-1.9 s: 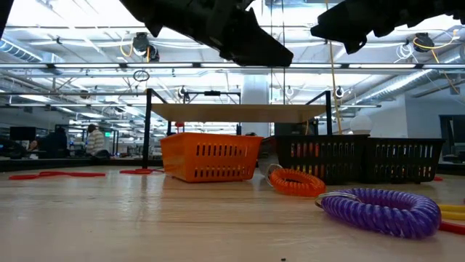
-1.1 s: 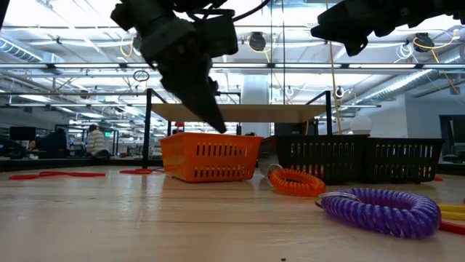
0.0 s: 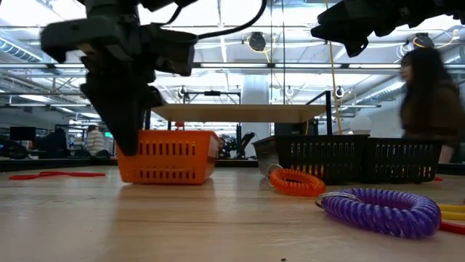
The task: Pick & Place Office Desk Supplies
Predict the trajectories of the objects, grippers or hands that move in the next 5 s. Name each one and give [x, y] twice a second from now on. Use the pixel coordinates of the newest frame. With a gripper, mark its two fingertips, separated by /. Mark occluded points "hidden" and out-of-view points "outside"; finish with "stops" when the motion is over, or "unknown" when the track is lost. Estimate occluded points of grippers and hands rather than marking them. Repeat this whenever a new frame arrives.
robot's left gripper: [123, 157]/[121, 156] [123, 157]/[118, 157] [136, 159]/[124, 156] [140, 157]/[128, 154] [153, 119]/[147, 106] [216, 104]/[213, 80] [223, 98]/[219, 70] [191, 89]/[167, 57] [178, 103]/[153, 80] [178, 103]/[154, 80] [186, 106]/[164, 82]
robot's right gripper: [322, 20]/[318, 29] [322, 20]/[318, 29] [322, 20]/[318, 29] [322, 20]/[318, 29] [322, 19]/[318, 29] [322, 13]/[317, 23] [338, 11]/[329, 24] [403, 54]/[384, 73] [459, 119]/[446, 124] outside [424, 139]/[415, 141]

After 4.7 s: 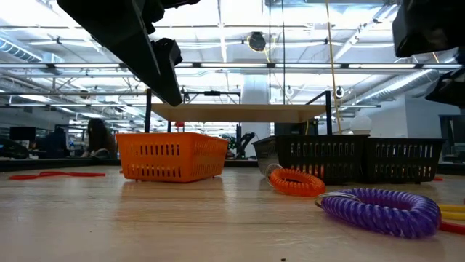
black plastic basket: [311, 159] [308, 159] [305, 159] [292, 158] [287, 159] stops
black plastic basket: [392, 160] [396, 156] [399, 153] [409, 150] [411, 159] stops
orange coil keychain: [296, 182] [290, 182] [285, 182] [265, 182] [257, 182] stops
robot's left gripper: [177, 103]/[154, 80] [191, 118]/[169, 98] [197, 114]/[175, 95] [188, 121]/[160, 106] [189, 122]/[161, 108] [226, 104]/[211, 86] [288, 53]/[288, 32] [283, 66]/[288, 59] [280, 66]/[286, 64] [279, 62]/[286, 60] [265, 78]/[271, 78]
robot's right gripper: outside/[456, 153] [380, 127]/[374, 129] [330, 149]/[331, 149] [301, 168]/[306, 170] [284, 105]/[287, 111] [372, 36]/[371, 44] [391, 71]/[392, 72] [452, 101]/[455, 101] outside outside outside

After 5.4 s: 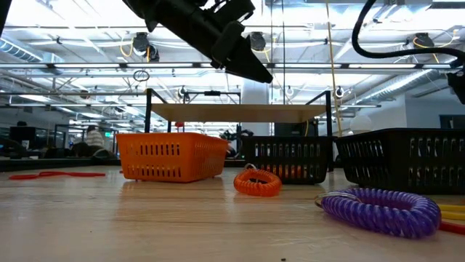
black plastic basket: [286, 159] [281, 159] [271, 159] [264, 159] [259, 159] stops
black plastic basket: [411, 160] [404, 160] [380, 159] [362, 160] [354, 160] stops
yellow rubber band: hidden hidden [405, 172] [405, 172] [405, 172] [405, 172] [405, 172] [405, 171] [403, 170] [401, 168] [360, 91]
robot's left gripper: [265, 79]/[271, 79] [265, 79]/[271, 79] [265, 79]/[271, 79] [266, 79]/[271, 79] [278, 53]/[283, 57] [275, 55]/[282, 59] [266, 51]/[273, 60] [265, 52]/[273, 61] stops
robot's right gripper: outside outside [416, 147]/[422, 146] [378, 135]/[381, 134] [399, 102]/[400, 103] [414, 110]/[422, 111] [414, 146]/[429, 148] [397, 144]/[411, 144] [391, 142]/[401, 143] [392, 129]/[392, 129] [354, 54]/[354, 54]

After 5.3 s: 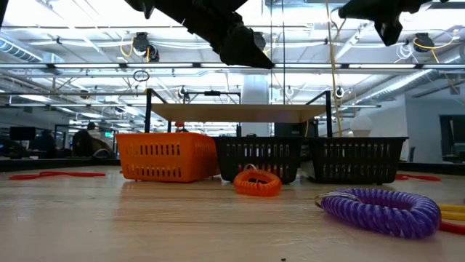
yellow rubber band: [335, 45] [355, 91] [341, 172] stops
red rubber band: [416, 177] [416, 177] [416, 177] [416, 177] [416, 177] [416, 177] [416, 177] [417, 176] [404, 161] [373, 122] [350, 91]
robot's left gripper: [264, 55]/[271, 64] [264, 56]/[271, 65] [263, 58]/[270, 67] [262, 60]/[268, 69] [261, 61]/[268, 70] stops
robot's right gripper: [343, 10]/[343, 10] [344, 25]/[344, 31] [347, 24]/[346, 40] [397, 90]/[401, 97] [410, 122]/[413, 122] [413, 143]/[416, 140] [413, 154]/[416, 149] [407, 152]/[407, 151] [389, 123]/[389, 123] [363, 83]/[363, 83] [327, 12]/[327, 12]

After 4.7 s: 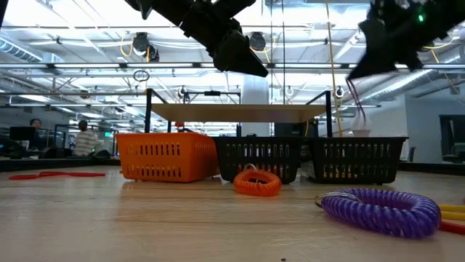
red rubber band: [356, 100] [346, 84] [337, 68] [335, 84] [339, 122] [343, 160] [344, 175] stops
red rubber band: [57, 175] [57, 175] [57, 175] [57, 175] [57, 175] [57, 175] [57, 175] [57, 175] [57, 175] [93, 131] [162, 40]
robot's left gripper: [261, 63]/[266, 73] [260, 63]/[266, 73] [260, 63]/[266, 73] [261, 63]/[266, 73] [253, 65]/[255, 77] [157, 67]/[149, 53] [82, 136]/[81, 127] [56, 165]/[59, 164] [51, 179]/[56, 180] [92, 155]/[92, 155] [174, 32]/[174, 32]
robot's right gripper: [347, 62]/[347, 62] [330, 11]/[330, 11] [334, 21]/[334, 21] [337, 30]/[336, 34] [338, 26]/[334, 37] [338, 50]/[336, 58] [335, 52]/[334, 59] [332, 61]/[331, 66] [332, 69]/[331, 75] [325, 46]/[324, 54] [322, 15]/[319, 25]

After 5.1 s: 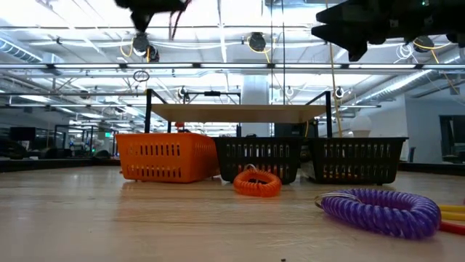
red rubber band: [178, 15] [199, 19] [220, 22] [231, 24] [238, 29] [244, 25] [244, 24] [239, 30] [242, 35] [263, 38] [288, 41]
robot's left gripper: [185, 8]/[185, 8] [221, 3]/[221, 3] [234, 15]/[234, 15] [236, 13]/[236, 13] [240, 12]/[240, 12] [245, 17]/[245, 17] [246, 11]/[246, 11] [245, 14]/[245, 14] [244, 27]/[244, 27] [243, 29]/[243, 28] [242, 38]/[245, 26]
robot's right gripper: [320, 16]/[317, 26] [298, 22]/[296, 33] [282, 18]/[278, 30] [283, 7]/[278, 21] [282, 7]/[277, 22] [280, 14]/[277, 28] [280, 6]/[275, 21] [262, 5]/[257, 22] [255, 11]/[251, 25] [254, 23]/[254, 23] [266, 22]/[266, 22]

